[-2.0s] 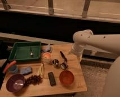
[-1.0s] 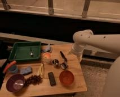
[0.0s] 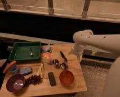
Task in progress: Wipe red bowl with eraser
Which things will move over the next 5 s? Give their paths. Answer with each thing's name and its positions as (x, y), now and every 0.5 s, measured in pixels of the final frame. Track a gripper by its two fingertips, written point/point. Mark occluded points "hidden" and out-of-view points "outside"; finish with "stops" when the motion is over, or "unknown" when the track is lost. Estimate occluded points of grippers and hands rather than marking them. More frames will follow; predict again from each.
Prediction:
robot's right gripper: (69, 55)/(80, 61) (68, 55)/(79, 61) (54, 59)/(67, 61) (49, 64)/(62, 65) (48, 65)/(61, 65) (44, 70)/(56, 69) (42, 72)/(55, 70) (43, 73)/(55, 72) (43, 76)/(55, 75) (46, 79)/(58, 77) (48, 79)/(57, 78)

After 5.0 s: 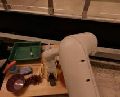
dark rectangular eraser: (52, 79) (51, 79) (55, 73) (58, 68) (65, 70) (66, 73) (66, 72) (65, 76) (68, 77) (68, 75) (67, 73)
robot's right gripper: (48, 79)/(57, 78) (51, 78)/(52, 78) (52, 74)/(53, 74) (58, 68)/(59, 68) (66, 69)/(67, 69) (67, 72)/(68, 73) (67, 71)/(68, 72) (66, 75)/(67, 75) (68, 76)/(69, 76) (70, 75)/(71, 75) (67, 72)/(68, 72)

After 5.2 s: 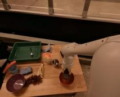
dark rectangular eraser: (66, 73) (67, 75) (67, 74) (65, 73) (63, 74) (65, 76) (65, 73) (63, 74) (64, 76) (67, 76) (67, 74)
robot's right gripper: (67, 72)/(68, 72) (67, 74)/(67, 74) (69, 74)/(70, 74) (65, 71)/(66, 71) (63, 74)/(64, 74) (65, 75)/(66, 76) (66, 73)/(67, 73) (64, 73)/(65, 73) (65, 76)/(66, 76) (68, 76)/(69, 76) (69, 74)/(70, 74)

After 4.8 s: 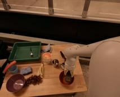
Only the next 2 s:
dark rectangular eraser: (69, 75) (66, 73) (66, 76) (67, 75) (68, 74)
robot's right gripper: (69, 75)/(70, 75) (67, 72)/(68, 72) (65, 74)/(66, 74) (68, 76)/(69, 76) (70, 73)/(71, 73)

